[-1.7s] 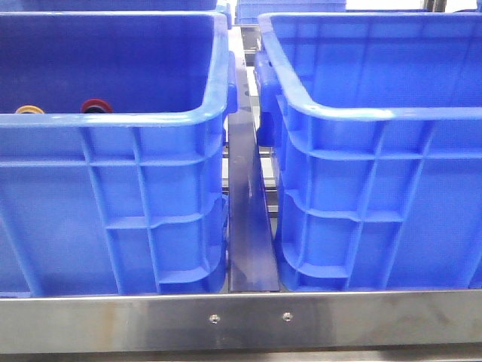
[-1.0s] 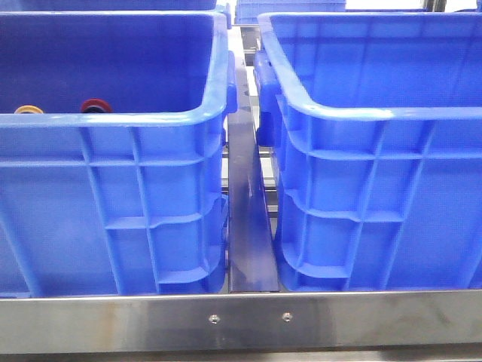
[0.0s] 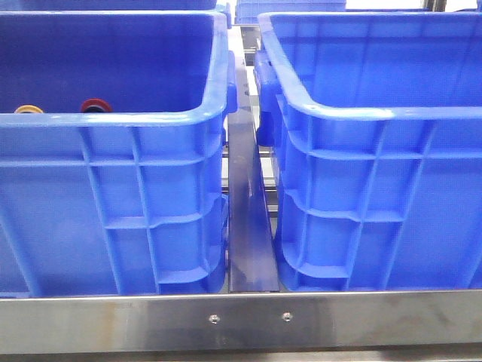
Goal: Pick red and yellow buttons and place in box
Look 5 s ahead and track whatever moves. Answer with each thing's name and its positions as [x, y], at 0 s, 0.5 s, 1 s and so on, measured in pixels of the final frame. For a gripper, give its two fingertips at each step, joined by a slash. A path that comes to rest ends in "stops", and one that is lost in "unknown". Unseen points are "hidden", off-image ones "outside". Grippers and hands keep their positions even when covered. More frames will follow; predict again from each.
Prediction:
red push button: [96, 112] [96, 112] [96, 112] [96, 112] [97, 109] [98, 105] [75, 60] [51, 15] hidden hidden hidden
left gripper: outside outside [0, 68]/[26, 59] [28, 89]/[86, 81] [48, 105]/[101, 99] [63, 119]/[101, 114] [47, 76]/[76, 69] [27, 29]/[51, 21] outside outside outside

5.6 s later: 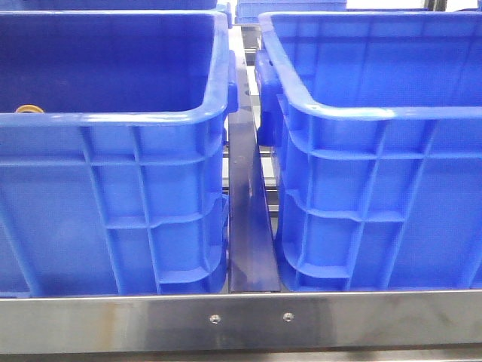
red push button: hidden hidden hidden hidden hidden hidden [395, 13] [395, 61] [395, 110] hidden hidden
right gripper: outside outside outside outside outside outside [386, 0]/[412, 2] [381, 52]/[410, 54] [377, 104]/[408, 106] [377, 106]/[409, 109] [425, 56]/[450, 61]

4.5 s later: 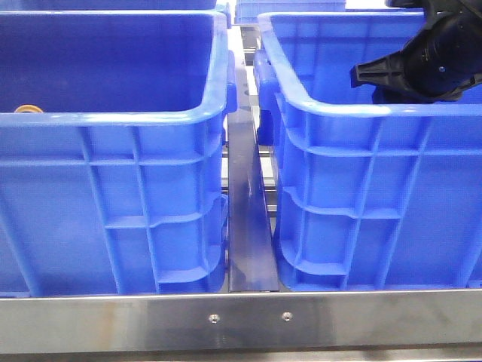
left gripper: outside outside outside outside outside outside outside outside outside [8, 110]/[39, 104] [4, 65]/[30, 58]
right gripper: [377, 106]/[409, 109] [425, 56]/[450, 61] [464, 17]/[480, 23] outside outside outside outside outside outside outside outside

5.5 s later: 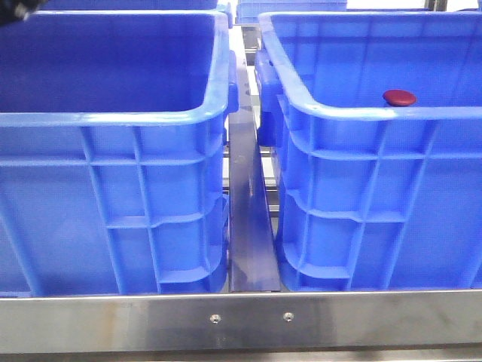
yellow push button: [20, 6] hidden hidden hidden hidden hidden hidden hidden hidden [389, 13] [462, 52]

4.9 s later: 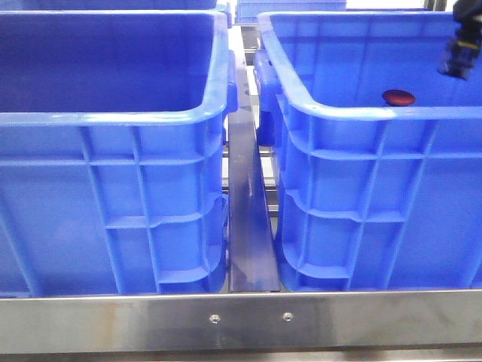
yellow push button: [462, 52] hidden hidden hidden hidden hidden [473, 106] stops
right gripper: [457, 20]/[480, 29] [457, 49]/[480, 56] [457, 77]/[480, 83] [456, 100]/[480, 105] [453, 105]/[480, 109] [449, 108]/[480, 113] [466, 65]/[480, 71] outside outside outside outside

